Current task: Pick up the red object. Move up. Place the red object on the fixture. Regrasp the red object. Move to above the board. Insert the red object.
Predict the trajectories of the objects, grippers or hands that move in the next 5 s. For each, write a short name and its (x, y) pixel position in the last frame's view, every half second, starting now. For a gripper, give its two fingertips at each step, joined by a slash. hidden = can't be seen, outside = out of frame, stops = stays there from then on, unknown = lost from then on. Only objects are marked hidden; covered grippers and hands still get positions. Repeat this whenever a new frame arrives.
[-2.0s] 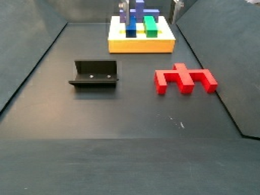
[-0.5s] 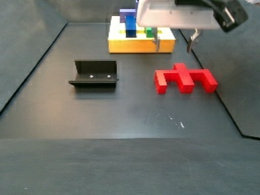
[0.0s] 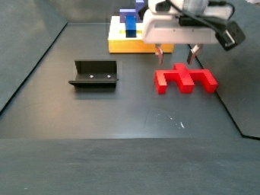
red three-pronged block: (184, 78) (184, 78) (184, 78) (184, 77) (182, 77) (183, 73) (186, 67) (172, 60) (159, 53) (143, 43) (128, 33)
gripper: (160, 63)/(187, 63) (162, 69)/(188, 68) (163, 72)/(189, 71) (171, 70)/(183, 70) (169, 71)/(181, 71) (169, 71)/(181, 70) (173, 60)/(185, 60) (170, 57)/(182, 57) (150, 46)/(163, 47) (134, 32)/(148, 33) (121, 21)/(135, 22)

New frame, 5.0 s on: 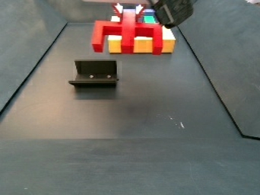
red three-pronged block: (128, 33) (117, 40) (107, 48) (100, 54) (98, 59) (96, 64) stops
gripper: (121, 21)/(135, 22) (110, 17)/(125, 17) (99, 26)/(114, 27) (90, 43)/(104, 45) (84, 48)/(97, 48) (89, 51)/(102, 51) (80, 48)/(109, 49) (77, 41)/(107, 43) (72, 42)/(102, 43) (66, 33)/(97, 33) (65, 33)/(98, 33)

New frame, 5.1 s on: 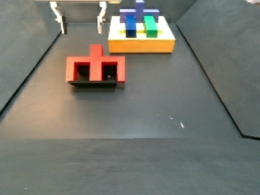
red three-pronged block: (96, 65) (96, 65) (96, 65) (96, 65) (96, 65) (96, 65) (96, 65) (96, 64) (97, 63) (97, 63) (95, 48)
gripper: (65, 33)/(98, 33) (67, 26)/(100, 26) (71, 33)/(104, 34) (76, 41)/(107, 41) (81, 53)/(110, 52) (83, 56)/(112, 55) (82, 56)/(111, 54) (89, 54)/(102, 54) (90, 53)/(103, 52) stops

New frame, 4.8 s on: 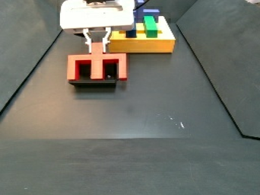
red three-pronged block: (97, 63) (91, 26) hidden hidden hidden hidden hidden (143, 2) (142, 9) (141, 15) (142, 19)
gripper: (91, 53)/(104, 53) (86, 22)/(101, 21) outside outside outside outside outside outside outside (134, 6)/(145, 6) (136, 9)/(146, 9)

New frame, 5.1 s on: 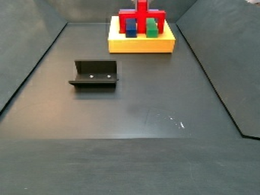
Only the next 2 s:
red three-pronged block: (142, 19) (142, 20) (142, 20) (142, 20) (141, 25)
gripper: (136, 9)/(146, 9) (136, 10)/(146, 10) (136, 10)/(146, 10) (136, 11)/(146, 11) (134, 16)/(145, 16)

